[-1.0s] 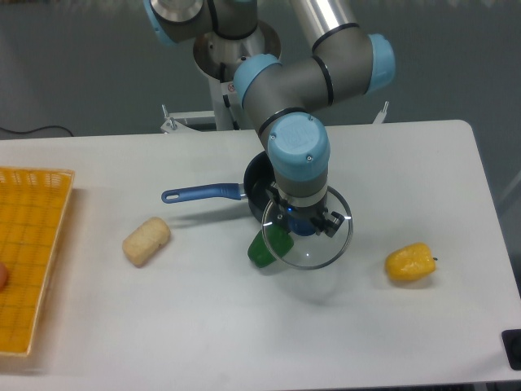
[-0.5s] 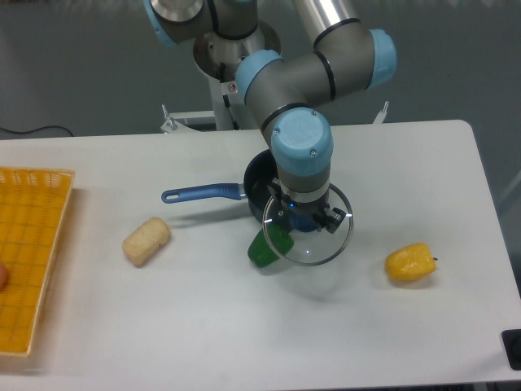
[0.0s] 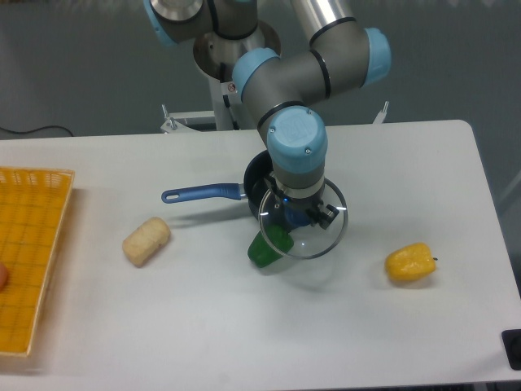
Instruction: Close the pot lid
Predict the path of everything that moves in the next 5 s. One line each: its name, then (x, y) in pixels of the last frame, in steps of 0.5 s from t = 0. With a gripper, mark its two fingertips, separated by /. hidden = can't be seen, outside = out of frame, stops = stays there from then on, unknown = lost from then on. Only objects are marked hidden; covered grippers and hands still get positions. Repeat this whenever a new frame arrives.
glass lid with blue knob: (303, 217) (284, 210) (275, 200) (283, 181) (283, 172) (280, 170) (281, 172) (283, 175) (283, 177) stops
gripper: (313, 220)/(293, 206) (291, 216)/(273, 200) (274, 210)/(260, 191) (293, 183)/(281, 164) (287, 175)/(276, 156) (285, 173)/(274, 154) (286, 176)/(275, 157) (288, 180)/(277, 161) stops

